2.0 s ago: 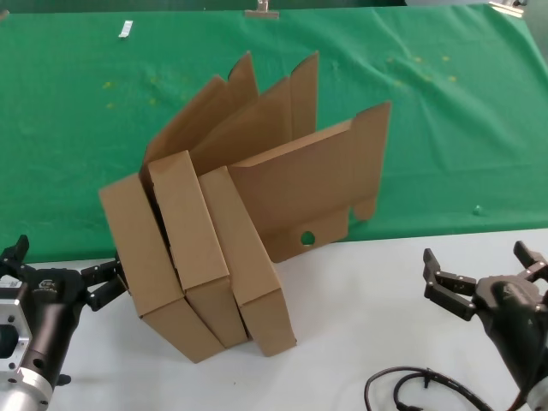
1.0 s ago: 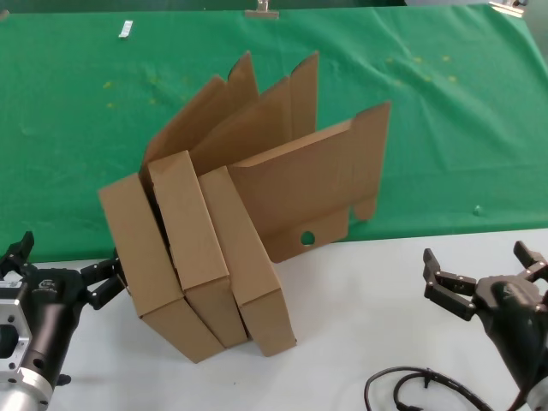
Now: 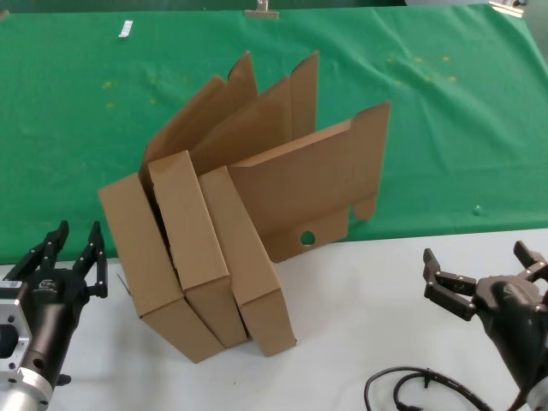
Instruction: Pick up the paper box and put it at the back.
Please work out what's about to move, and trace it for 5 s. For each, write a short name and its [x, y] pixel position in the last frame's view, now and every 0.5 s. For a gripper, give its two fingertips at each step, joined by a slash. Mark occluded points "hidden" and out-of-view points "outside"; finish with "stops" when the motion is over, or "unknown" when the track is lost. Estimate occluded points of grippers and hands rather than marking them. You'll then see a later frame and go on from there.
left gripper: [64, 222]/[97, 222] [77, 221]/[85, 221] [77, 221]/[84, 221] [68, 222]/[90, 222] [49, 225]/[106, 227] [36, 229]/[117, 232] [31, 232]/[119, 235] [26, 235]/[121, 238] stops
right gripper: [427, 249]/[518, 242] [427, 249]/[518, 242] [427, 249]/[518, 242] [424, 239]/[513, 226] [408, 189]/[490, 146] [386, 194]/[451, 127] [356, 284]/[388, 198] [326, 373]/[326, 269] [297, 404]/[286, 298] [268, 396]/[261, 299] [258, 379]/[259, 318]

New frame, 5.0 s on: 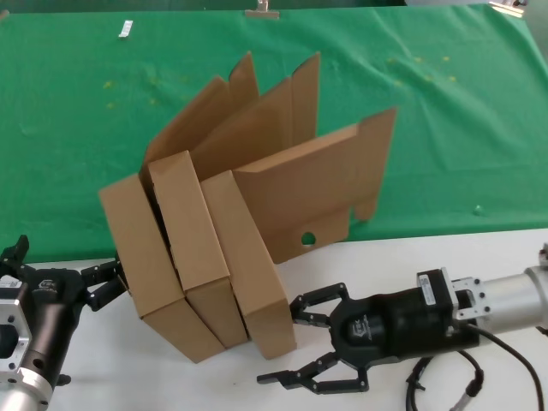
open brown cardboard box: [288, 222] [288, 226] [346, 221] [400, 162] [459, 80] [483, 87] [458, 96] [419, 99] [409, 104] [394, 112] [391, 114]
right gripper: [258, 379]/[259, 318] [258, 347]/[260, 331] [291, 323]/[293, 318] [341, 263]/[343, 258] [407, 176]/[409, 171] [450, 184]/[451, 178] [429, 201]/[430, 194] [384, 204]/[385, 198] [379, 207]/[379, 197] [392, 209]/[390, 182] [405, 190]/[412, 132]

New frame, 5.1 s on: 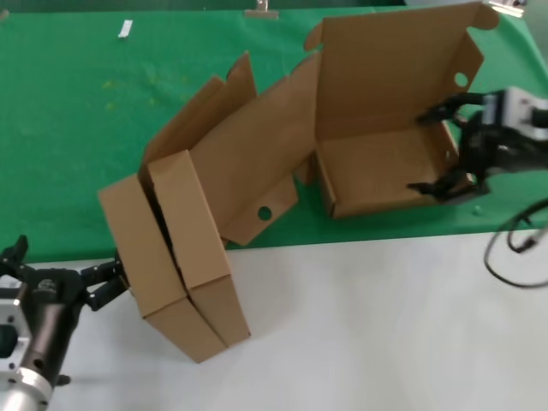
right gripper: [408, 186]/[417, 120] [437, 180]/[464, 140] [466, 174]/[511, 160] [489, 172]/[546, 178] [483, 187]/[546, 189] [474, 204]/[546, 202] [461, 222]/[546, 219] [443, 240]/[536, 235] [431, 249]/[523, 243] stops

